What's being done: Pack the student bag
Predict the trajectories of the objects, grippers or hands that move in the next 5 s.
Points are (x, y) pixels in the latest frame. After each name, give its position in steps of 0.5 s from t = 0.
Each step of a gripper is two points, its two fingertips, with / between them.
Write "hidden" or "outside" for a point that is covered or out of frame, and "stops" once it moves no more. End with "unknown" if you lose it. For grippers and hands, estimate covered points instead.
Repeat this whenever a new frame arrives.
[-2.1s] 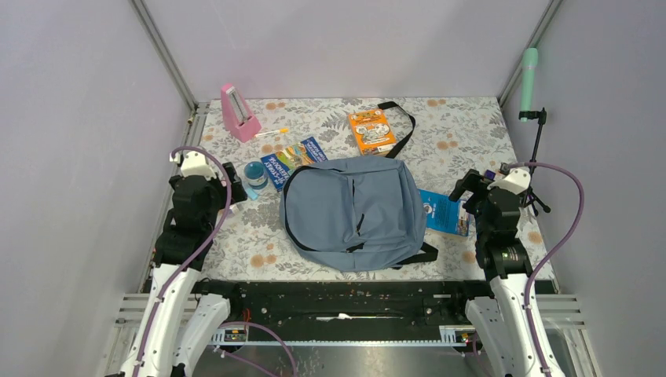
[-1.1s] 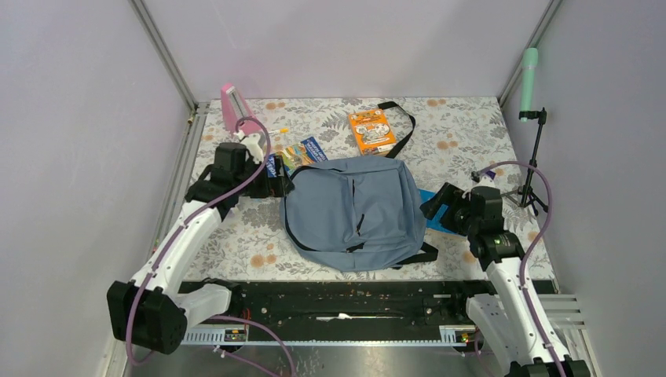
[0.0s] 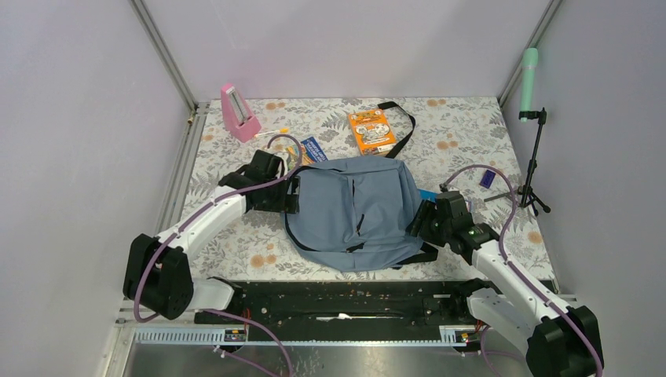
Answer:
grey-blue backpack: (353, 213) (357, 194) (361, 180) (366, 191) stops
robot's left gripper: (275, 208)/(298, 210) (289, 213)/(290, 213) (304, 189)/(305, 189) (312, 201)/(312, 201) (300, 198)/(316, 201) (322, 196)/(343, 211) (363, 225)/(379, 233) (363, 222)/(373, 226) (365, 223)/(374, 226) stops
robot's right gripper: (407, 229)/(422, 234) (415, 223)/(415, 223) (422, 177)/(422, 177) (411, 178)/(439, 179) (393, 205)/(416, 207) (389, 217)/(405, 220) (404, 211)/(420, 216) (406, 218)/(422, 223) stops

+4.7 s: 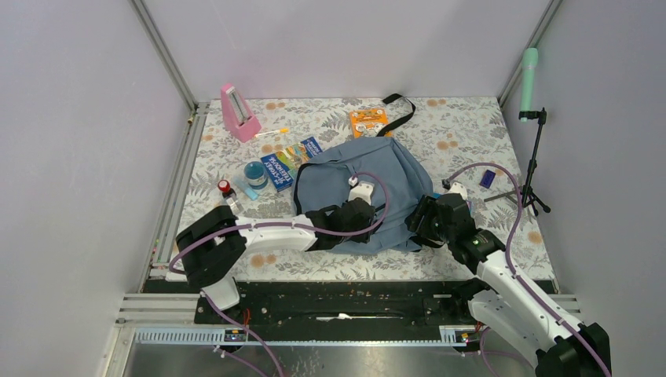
robot's left gripper: (362, 228)/(371, 230) (366, 231)/(373, 233) (368, 231)/(370, 231) (366, 227)/(368, 228) (366, 226)/(368, 226) (362, 224)/(363, 224) (353, 219)/(354, 219) (344, 212)/(344, 212) (328, 208)/(329, 208) (315, 203)/(316, 203) (317, 202)/(317, 202)

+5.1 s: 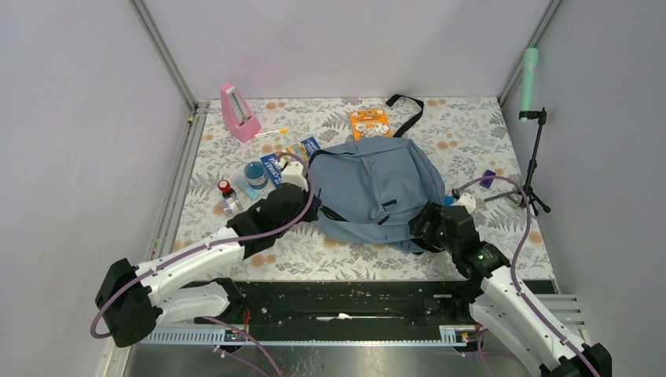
grey-blue backpack: (376, 192) (377, 192) (380, 193) (380, 193) (379, 194) (378, 196) (378, 200) (377, 207) (377, 214) stops
robot's left gripper: (319, 201)/(320, 201) (328, 200)/(329, 200) (329, 197)/(330, 198) (330, 198)/(331, 199) (329, 198)/(330, 199) (325, 194)/(325, 195) (317, 191)/(317, 191) (309, 186)/(309, 186) stops
robot's right gripper: (410, 222)/(430, 230) (375, 227)/(392, 221) (340, 232)/(354, 217) (335, 218)/(347, 207) (337, 215)/(337, 215) (342, 219)/(342, 219) (345, 225)/(345, 225) (349, 234)/(349, 234) (355, 246)/(355, 246) (352, 250)/(366, 234) (316, 221)/(333, 208)

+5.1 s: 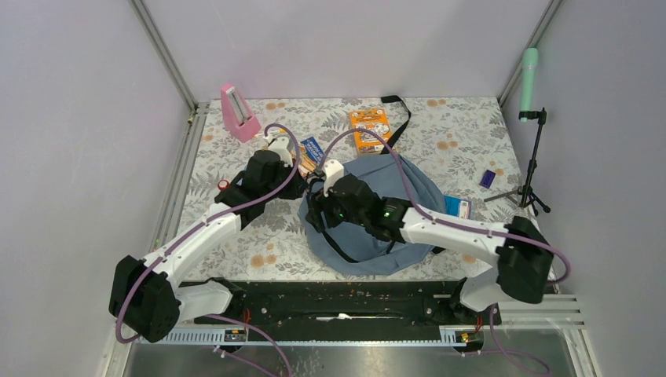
grey-blue backpack: (373, 215) (371, 215) (369, 220) (367, 227) (365, 236) stops
robot's left gripper: (307, 184)/(308, 185) (307, 184)/(307, 184) (307, 185)/(308, 186) (308, 187)/(309, 187) (311, 194)/(311, 194) (315, 196)/(316, 196) (318, 197)/(318, 197) (292, 178)/(314, 179) (275, 179)/(302, 177) (282, 218)/(306, 212) (287, 242)/(304, 235)
robot's right gripper: (307, 218)/(323, 206) (309, 217)/(309, 217) (314, 228)/(314, 228) (316, 241)/(316, 241) (319, 251)/(319, 251) (329, 248)/(329, 248) (334, 246)/(334, 246) (340, 239)/(340, 239) (323, 251)/(339, 237) (329, 249)/(348, 230) (339, 288)/(349, 266)

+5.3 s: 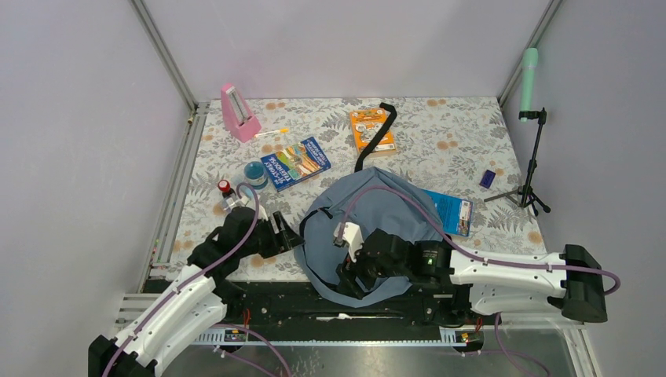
grey-blue backpack: (367, 236) (367, 236) (367, 236) (367, 236) (366, 236) (365, 236) (364, 236) (364, 236) (358, 237) (351, 238) (346, 238)
robot's left gripper: (289, 246)/(303, 241) (292, 246)/(300, 243) (296, 245)/(298, 244) (296, 245)/(296, 245) (288, 244)/(303, 240) (316, 191)/(332, 213) (342, 198)/(351, 224) (356, 213)/(358, 218) (346, 204)/(347, 205) (342, 209)/(342, 210) (343, 211)/(343, 212)
robot's right gripper: (337, 289)/(346, 269) (337, 289)/(344, 274) (337, 289)/(342, 277) (344, 265)/(344, 265) (372, 217)/(372, 217) (369, 220)/(369, 220) (371, 222)/(371, 222) (376, 222)/(376, 222) (386, 206)/(416, 199) (409, 218)/(434, 229) (401, 226)/(401, 226)

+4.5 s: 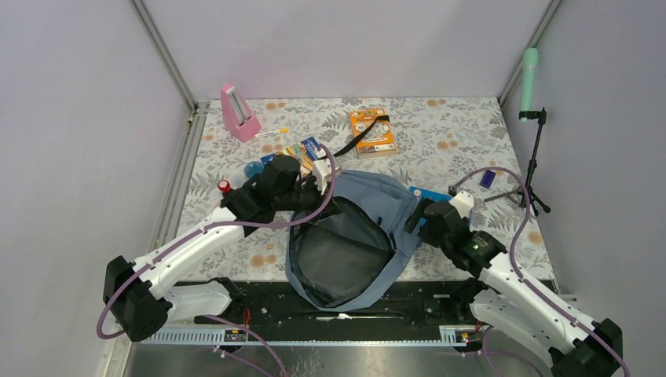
grey-blue backpack: (351, 238) (346, 238) (340, 212) (341, 219) (341, 224) (336, 219) stops
light blue book: (440, 210) (439, 210) (447, 193) (447, 193) (447, 193) (447, 193) (449, 193) (440, 194) (425, 198) (420, 199) (419, 199)
robot's left gripper: (342, 210)/(342, 210) (343, 210)/(344, 210) (352, 192)/(353, 192) (339, 187)/(340, 188) (336, 186)/(337, 186) (333, 178)/(333, 179) (333, 176)/(333, 176) (333, 176)/(333, 176) (322, 172)/(339, 177) (355, 158)/(375, 164) (382, 187)/(400, 182)
robot's right gripper: (408, 221)/(433, 233) (400, 223)/(400, 223) (382, 174)/(396, 175) (429, 177)/(458, 187) (432, 215)/(460, 222) (437, 221)/(463, 221) (451, 217)/(455, 216) (435, 210)/(435, 210) (419, 213)/(419, 213) (413, 213)/(413, 213) (409, 214)/(409, 214)

